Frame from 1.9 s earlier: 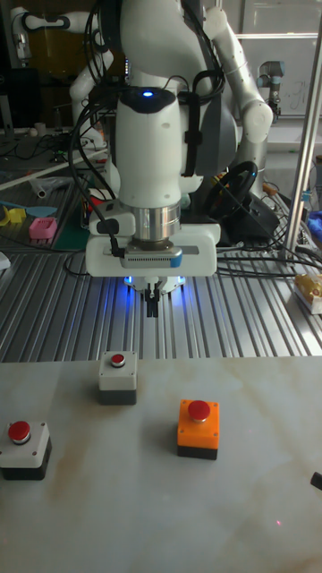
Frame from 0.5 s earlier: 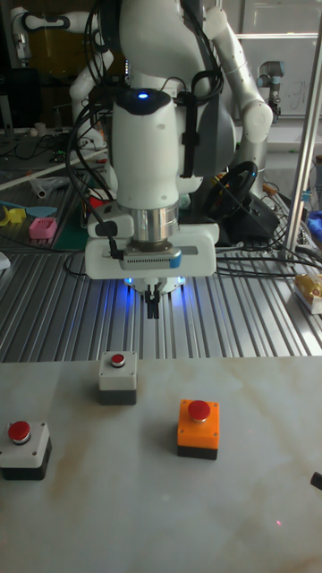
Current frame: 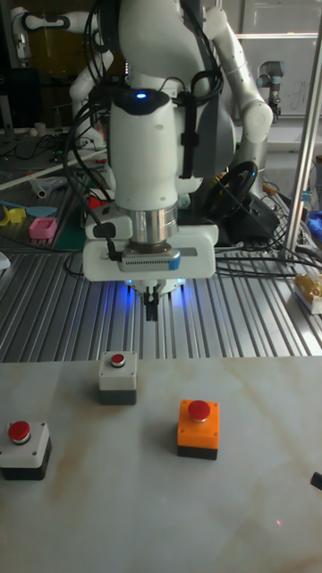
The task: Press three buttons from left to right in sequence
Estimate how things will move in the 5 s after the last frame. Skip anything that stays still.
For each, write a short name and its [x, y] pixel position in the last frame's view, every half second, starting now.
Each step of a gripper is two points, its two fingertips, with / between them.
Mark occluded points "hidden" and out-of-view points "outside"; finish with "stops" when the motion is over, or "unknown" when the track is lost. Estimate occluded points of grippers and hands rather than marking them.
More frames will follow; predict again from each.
robot gripper: [149, 320]/[155, 320] [137, 329]/[143, 329] [125, 339]/[131, 338] [110, 347]/[116, 347] [94, 356]/[100, 355] [77, 365]/[84, 364] [76, 375]/[82, 374] [76, 378]/[83, 378] [77, 380]/[84, 380] [79, 382]/[85, 382] [80, 384]/[86, 384]

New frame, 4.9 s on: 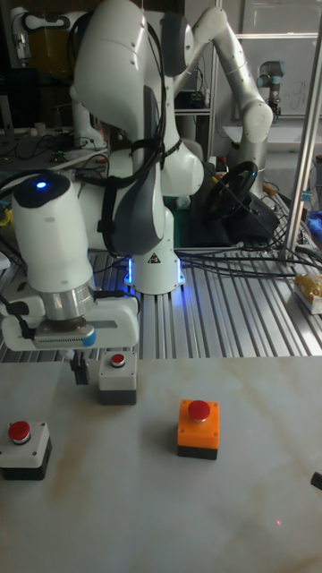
robot gripper: [80, 384]/[86, 384] [80, 384]/[86, 385] [79, 384]/[86, 385] [78, 385]/[85, 385] [75, 387]/[82, 387] [68, 391]/[75, 391] [61, 396]/[68, 395] [57, 399]/[63, 398] [52, 401]/[58, 401] [44, 405]/[51, 405] [37, 409]/[44, 409]

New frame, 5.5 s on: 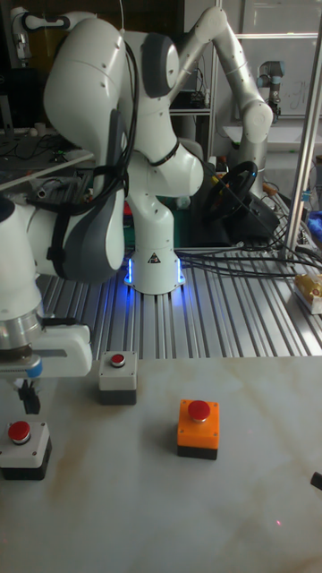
robot gripper: [29, 413]/[36, 413] [18, 421]/[25, 421] [9, 427]/[16, 427] [4, 430]/[10, 430] [0, 432]/[6, 433] [0, 432]/[6, 433] [0, 432]/[6, 433] [0, 432]/[6, 433] [0, 432]/[6, 434] [1, 431]/[7, 433] [2, 429]/[8, 431]

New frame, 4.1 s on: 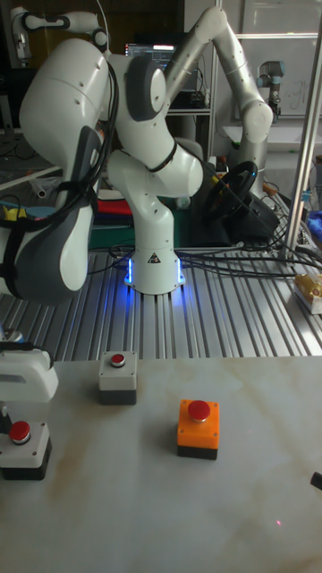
robot gripper: [0, 433]/[6, 434] [1, 431]/[7, 432] [2, 429]/[8, 431] [3, 427]/[9, 429] [7, 424]/[13, 426] [8, 426]/[14, 428] [9, 428]/[16, 430] stops

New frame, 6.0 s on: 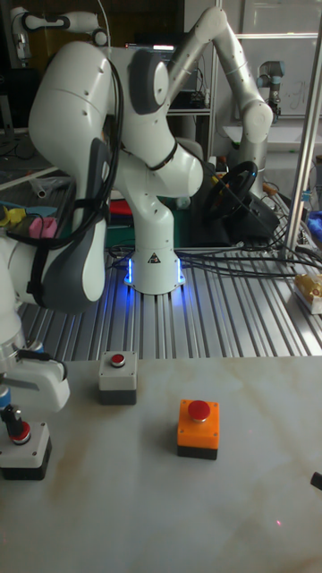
robot gripper: [12, 435]/[18, 436] [7, 409]/[13, 411] [13, 396]/[20, 398] [22, 388]/[29, 390] [29, 385]/[35, 386] [38, 379]/[44, 380] [47, 374]/[53, 375] [52, 371]/[58, 372] [53, 371]/[58, 372] [53, 370]/[58, 371] [53, 368]/[59, 369]

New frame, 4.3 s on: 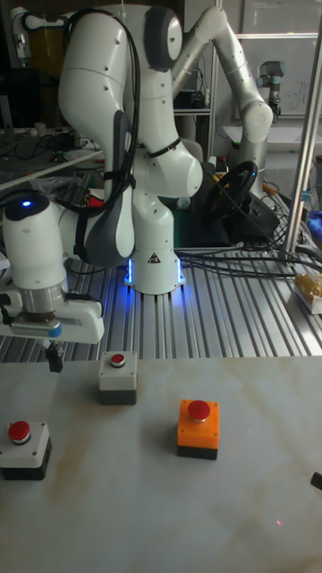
robot gripper: [53, 371]/[58, 372] [53, 369]/[59, 370] [53, 367]/[59, 368] [52, 366]/[58, 368] [52, 366]/[57, 367] [52, 366]/[58, 367] [52, 366]/[58, 367] [53, 367]/[59, 367] [53, 367]/[59, 367] stops

